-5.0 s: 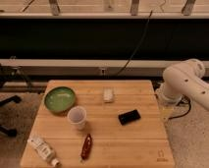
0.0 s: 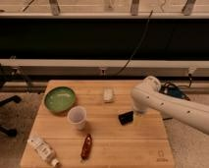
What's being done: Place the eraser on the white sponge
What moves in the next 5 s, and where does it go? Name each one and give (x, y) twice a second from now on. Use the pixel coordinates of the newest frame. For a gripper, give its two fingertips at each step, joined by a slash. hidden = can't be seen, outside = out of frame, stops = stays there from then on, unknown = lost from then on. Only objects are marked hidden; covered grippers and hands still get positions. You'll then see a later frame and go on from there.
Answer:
robot's right gripper: (135, 126)/(136, 105) (133, 126)/(133, 105) (132, 127)/(131, 106) (131, 127)/(130, 107) (131, 127)/(130, 107) (130, 127)/(128, 107) (131, 127)/(129, 107) (131, 127)/(128, 108) (131, 127)/(128, 110) (130, 122)/(129, 115) (130, 117)/(129, 116)

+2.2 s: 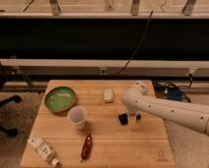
black rectangular eraser: (129, 117) (129, 117) (129, 117) (129, 117) (129, 116) (129, 115) (128, 113) (124, 109) (121, 105) (117, 102) (113, 103)
robot's right gripper: (130, 127)/(129, 107) (130, 127)/(129, 107) (131, 127)/(128, 107) (131, 127)/(128, 108) (130, 125)/(128, 112) (130, 119)/(130, 117) (130, 115)/(130, 114) (127, 111)/(126, 109) (123, 107)/(123, 106) (119, 104)/(118, 103) (116, 103)/(115, 102)

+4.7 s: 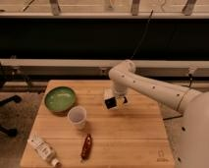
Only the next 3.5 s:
black rectangular eraser: (116, 101) (111, 104) (112, 98) (113, 92) (113, 92) (112, 91) (111, 90) (113, 94)
robot's right gripper: (117, 103)/(116, 102) (112, 105)/(112, 104) (114, 98)/(113, 97) (114, 92)/(114, 91) (113, 94)/(113, 93) (114, 97)/(112, 89) (114, 100)/(109, 84) (114, 98)/(108, 82)

